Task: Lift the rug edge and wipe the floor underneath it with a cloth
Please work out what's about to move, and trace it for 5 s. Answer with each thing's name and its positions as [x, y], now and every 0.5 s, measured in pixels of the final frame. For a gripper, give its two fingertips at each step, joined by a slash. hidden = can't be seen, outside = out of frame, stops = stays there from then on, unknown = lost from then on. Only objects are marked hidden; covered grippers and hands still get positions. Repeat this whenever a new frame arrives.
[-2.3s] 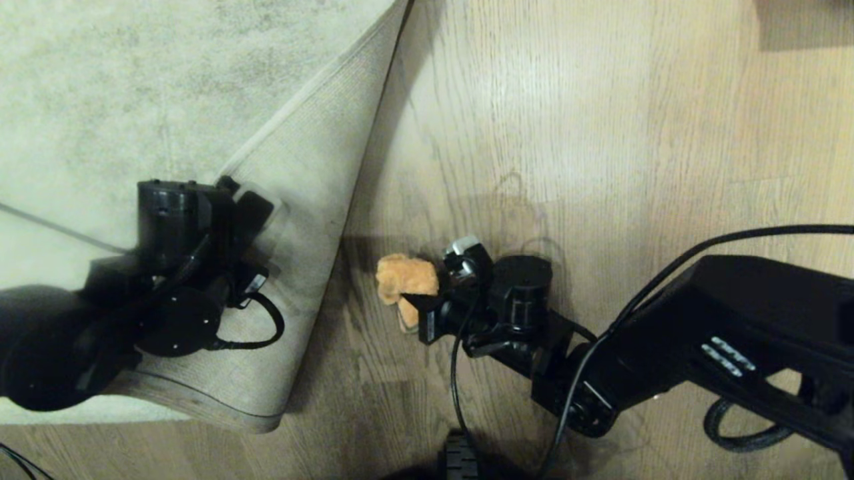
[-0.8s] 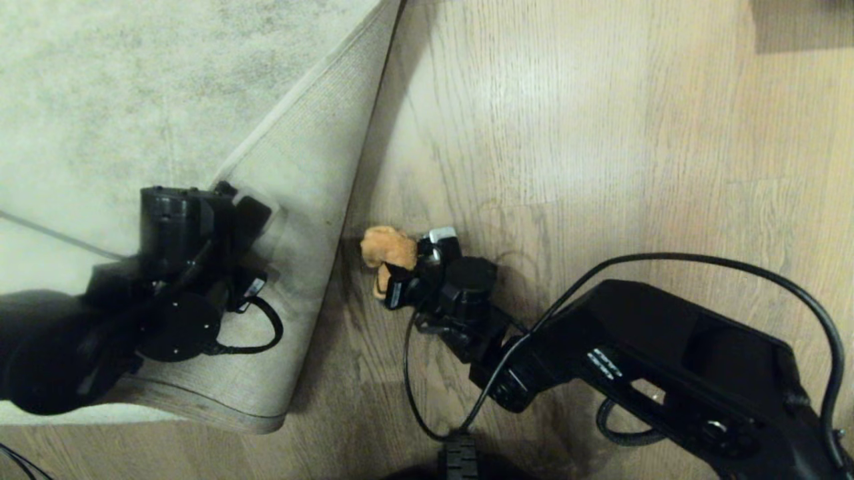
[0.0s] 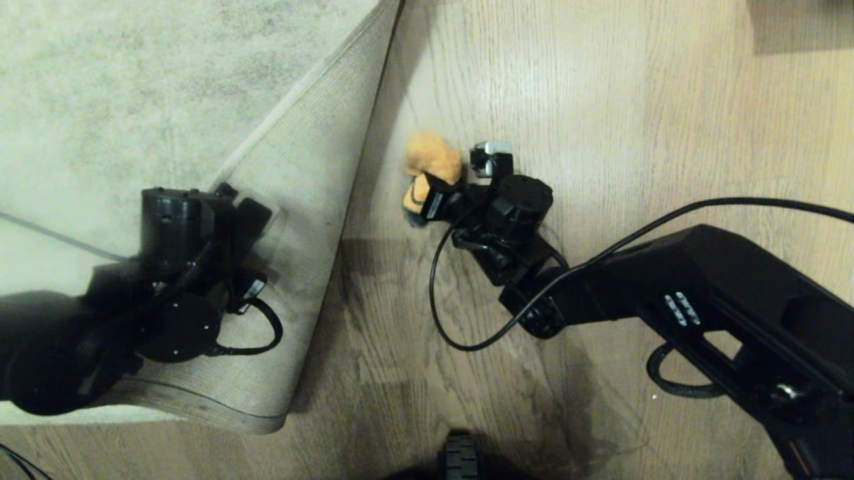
orange cloth: [431, 175] [413, 223] [395, 242] [380, 240] [389, 240] [410, 242] [431, 243] [410, 265] [389, 252] [388, 217] [406, 226]
robot's right gripper: [441, 181]/[449, 181] [404, 222]/[413, 222] [361, 273]/[371, 271] [370, 250]/[379, 249] [408, 191]/[416, 193] [436, 173]/[445, 175] [430, 227]/[439, 227] [391, 267]/[401, 266] [376, 255]/[385, 254] [409, 202]/[417, 203] [440, 178]/[449, 179]

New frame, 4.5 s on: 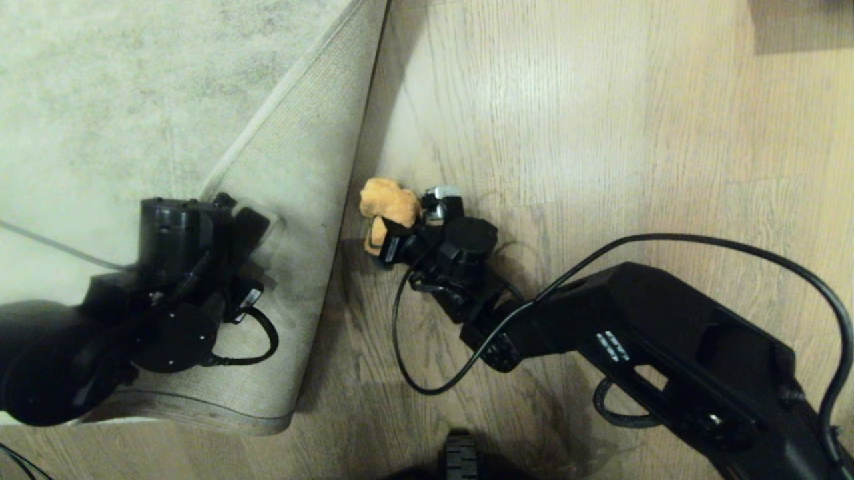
orange cloth: [387, 216] [405, 225] [423, 235] [388, 278] [374, 267] [377, 227] [422, 188] [453, 231] [436, 271] [399, 268] [375, 231]
robot's right gripper: [406, 207]/[414, 207] [439, 177]/[447, 178] [416, 226]/[426, 225] [369, 280]/[379, 278] [361, 269]/[370, 268] [400, 216]/[408, 216] [429, 181]/[438, 181] [456, 231]/[465, 231] [420, 272]/[429, 271] [380, 271]/[389, 269] [392, 223]/[400, 223]

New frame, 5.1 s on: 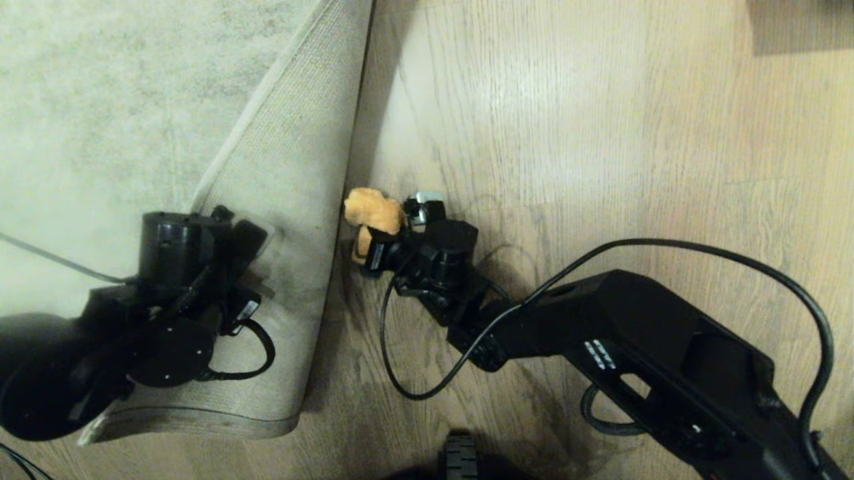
orange cloth: [372, 225] [417, 172] [472, 169] [530, 171] [617, 192] [731, 228] [832, 276] [844, 404] [844, 466] [837, 468] [837, 468]
robot's left gripper: [206, 284]/[212, 286] [207, 285]/[213, 288] [208, 284]/[214, 287] [208, 285]/[214, 287] [209, 284]/[215, 287] [209, 284]/[215, 286] [214, 282]/[220, 285] [217, 284]/[223, 287] [220, 286]/[226, 289] stops
robot's right gripper: [397, 215]/[405, 215] [427, 169]/[436, 170] [457, 177]/[466, 178] [503, 165]/[512, 166] [592, 186]/[602, 187] [736, 206]/[749, 208] [823, 263]/[841, 264] outside [850, 463]/outside outside outside

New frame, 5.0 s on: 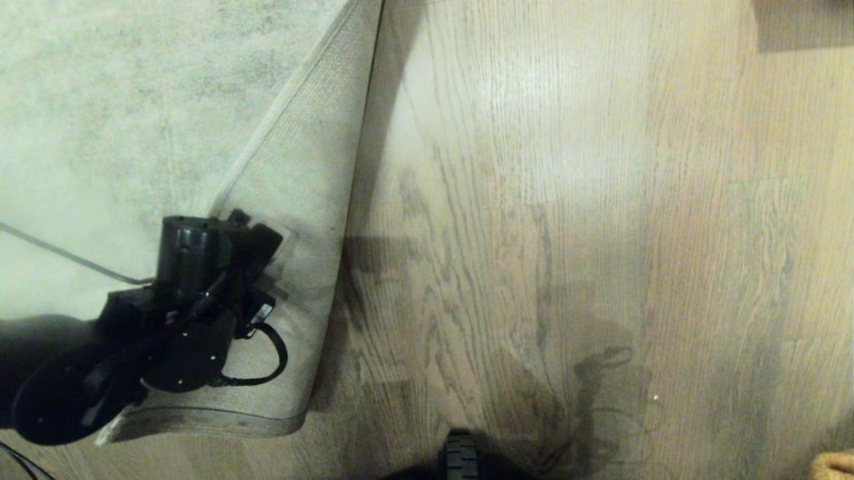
pale grey-green rug: [177, 204] [177, 204] [177, 204] [178, 204] [180, 203] [182, 202] [185, 199] [189, 197] [192, 195] [195, 193] [199, 192]
robot's left gripper: [224, 285]/[229, 288] [222, 284]/[228, 287] [221, 284]/[227, 287] [221, 283]/[227, 286] [232, 282]/[238, 285] [235, 283]/[241, 285] [244, 280]/[250, 282] [242, 279]/[248, 282] [222, 271]/[269, 286] [212, 254]/[283, 274] [217, 236]/[302, 252]

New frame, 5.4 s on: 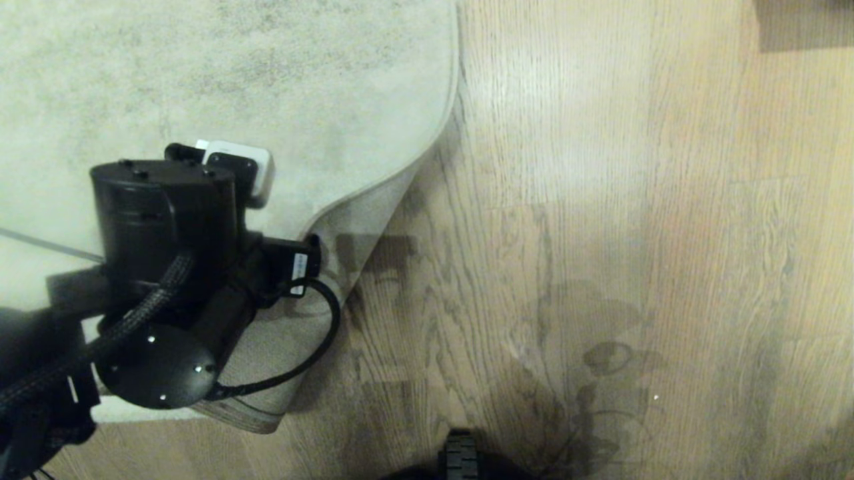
pale grey-green rug: [201, 191] [207, 194] [234, 207] stops
robot's left gripper: [224, 228]/[315, 240] [242, 197]/[340, 207] [252, 195]/[353, 208] [279, 221]/[373, 232] [329, 248]/[398, 259] [382, 313]/[384, 313] [399, 369]/[400, 370] [405, 400]/[407, 401] [422, 404]/[423, 404] [416, 398]/[417, 398] [414, 383]/[415, 383]

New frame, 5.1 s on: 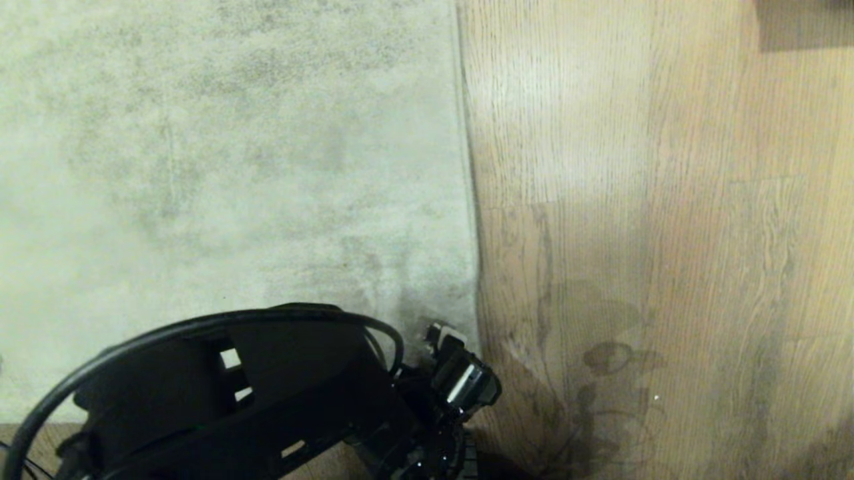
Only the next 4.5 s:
robot's left gripper: [418, 379]/[419, 379] [421, 374]/[422, 375] [405, 361]/[407, 362] [342, 361]/[344, 362] [273, 368]/[275, 369] [207, 365]/[209, 365] [155, 382]/[157, 382] [119, 462]/[122, 462] outside outside

